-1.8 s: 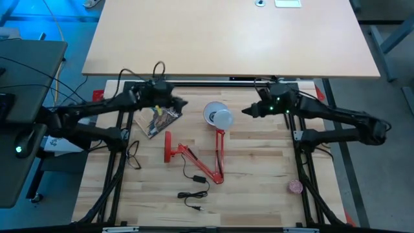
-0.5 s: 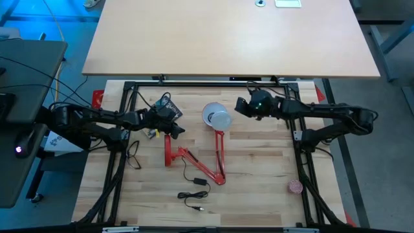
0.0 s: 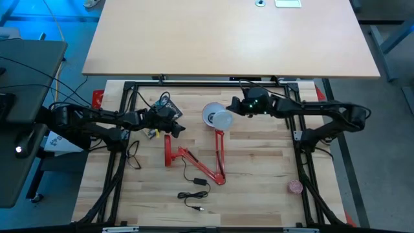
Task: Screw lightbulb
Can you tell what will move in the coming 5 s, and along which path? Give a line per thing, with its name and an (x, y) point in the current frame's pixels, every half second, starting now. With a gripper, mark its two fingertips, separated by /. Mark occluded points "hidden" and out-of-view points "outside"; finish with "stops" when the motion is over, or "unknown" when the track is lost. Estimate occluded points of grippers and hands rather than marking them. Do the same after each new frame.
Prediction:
white light bulb: (221, 120) (218, 122) (218, 122) (218, 122) (218, 122) (218, 122) (218, 121) (218, 120) (217, 118) (216, 116) (215, 114)
robot's left gripper: (185, 129)/(185, 129) (186, 128)/(186, 128) (187, 127)/(187, 127) (195, 123)/(197, 124) (200, 122)/(204, 123) (210, 125)/(214, 125) (210, 123)/(214, 124) stops
robot's right gripper: (225, 108)/(225, 108) (221, 112)/(221, 112) (232, 99)/(232, 99) (246, 114)/(249, 112) (235, 118)/(237, 115) (232, 117)/(234, 115) (225, 122)/(227, 120) (224, 122)/(227, 120) (222, 120)/(225, 118) stops

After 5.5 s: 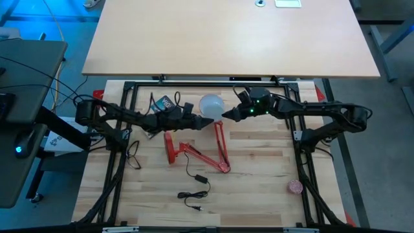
white light bulb: (213, 111) (206, 102) (209, 100) (212, 99) (210, 101) (210, 101) (211, 100) (211, 100) (211, 100) (212, 101) (218, 121)
red desk lamp: (201, 136) (199, 132) (199, 131) (199, 129) (199, 129) (199, 129) (199, 129) (199, 129) (199, 129) (199, 130) (198, 144)
robot's left gripper: (211, 119)/(214, 120) (210, 112)/(213, 111) (209, 105)/(211, 104) (212, 96)/(214, 95) (209, 89)/(210, 88) (194, 118)/(196, 120) (203, 137)/(203, 137) (212, 140)/(212, 140) (215, 144)/(215, 144) (214, 148)/(214, 148) (210, 168)/(210, 168)
robot's right gripper: (222, 115)/(225, 113) (222, 107)/(225, 106) (221, 105)/(224, 105) (221, 103)/(224, 103) (221, 104)/(223, 103) (224, 96)/(225, 96) (227, 93)/(227, 93) (235, 87)/(235, 87) (239, 84)/(239, 84) (239, 86)/(239, 86) (236, 90)/(236, 90)

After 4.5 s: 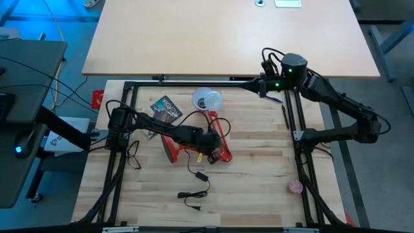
white light bulb: (212, 101) (218, 121) (222, 138) stops
red desk lamp: (199, 130) (198, 144) (196, 156) stops
robot's left gripper: (214, 148)/(214, 148) (210, 168)/(210, 168) (205, 183)/(205, 183) (208, 175)/(208, 175) (203, 157)/(203, 157) (193, 133)/(196, 135) (197, 128)/(203, 134) (203, 133)/(207, 132) (202, 134)/(207, 134) (211, 140)/(217, 140) (211, 139)/(216, 139)
robot's right gripper: (239, 86)/(239, 86) (236, 90)/(236, 90) (235, 97)/(235, 97) (236, 97)/(236, 97) (236, 99)/(236, 98) (242, 132)/(240, 123) (228, 136)/(232, 125) (234, 133)/(240, 126) (233, 134)/(235, 135) (233, 134)/(235, 134) (228, 135)/(230, 136)

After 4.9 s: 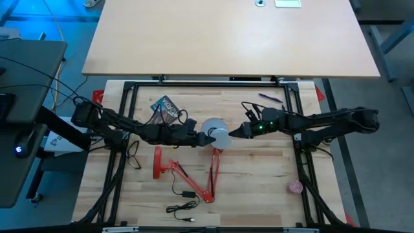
white light bulb: (220, 137) (221, 137) (222, 137) (221, 134) (218, 133) (216, 133) (216, 133) (218, 122) (234, 119) (248, 126) (260, 137)
robot's left gripper: (211, 139)/(216, 139) (214, 140)/(219, 140) (214, 139)/(218, 138) (214, 137)/(218, 137) (214, 137)/(217, 136) (213, 137)/(217, 136) (214, 138)/(217, 137) (218, 131)/(218, 131) (221, 129)/(221, 129) (219, 124)/(219, 124) (219, 118)/(219, 118)
robot's right gripper: (228, 134)/(231, 135) (227, 135)/(230, 136) (228, 135)/(230, 136) (227, 133)/(230, 134) (223, 132)/(225, 133) (222, 133)/(224, 133) (222, 133)/(223, 133) (220, 135)/(220, 135) (219, 132)/(219, 132) (223, 119)/(223, 119) (239, 124)/(239, 124)

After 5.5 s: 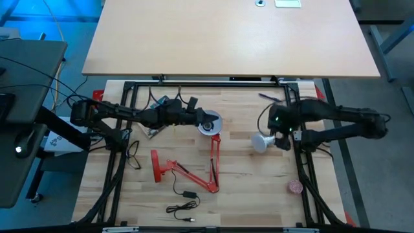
white light bulb: (262, 142) (264, 147) (250, 143) (245, 137) (241, 130) (232, 117) (217, 94) (205, 76) (204, 75) stops
robot's left gripper: (219, 117)/(219, 117) (219, 117)/(219, 117) (219, 118)/(219, 118) (219, 122)/(219, 122) (219, 120)/(219, 120) (203, 93)/(203, 93) (199, 92)/(197, 95) (199, 90)/(196, 100) (204, 87)/(201, 97) (209, 87)/(206, 96) (208, 91)/(207, 94)
robot's right gripper: (274, 145)/(275, 133) (271, 151)/(269, 139) (255, 154)/(256, 142) (252, 144)/(252, 133) (239, 138)/(242, 132) (238, 124)/(241, 120) (214, 88)/(215, 85) (193, 86)/(193, 82) (194, 83)/(193, 78) (194, 86)/(193, 81) (194, 86)/(193, 82)

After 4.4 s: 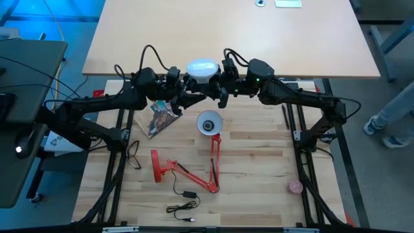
white light bulb: (202, 74) (202, 74) (200, 74) (198, 75) (200, 88) (201, 91) (205, 94) (215, 98) (220, 98) (221, 94) (222, 91)
robot's left gripper: (209, 87)/(206, 96) (208, 91)/(207, 94) (208, 90)/(207, 93) (200, 95)/(199, 98) (197, 100)/(197, 104) (197, 103)/(197, 107) (196, 105)/(196, 110) (204, 96)/(203, 100) (210, 94)/(210, 98) (210, 90)/(210, 95) (208, 89)/(209, 94)
robot's right gripper: (194, 85)/(193, 80) (194, 86)/(193, 81) (194, 87)/(194, 80) (215, 85)/(217, 72) (227, 69)/(232, 56) (226, 74)/(233, 60) (224, 98)/(227, 80) (225, 107)/(228, 89) (224, 107)/(228, 87) (224, 102)/(229, 81) (224, 101)/(228, 81)

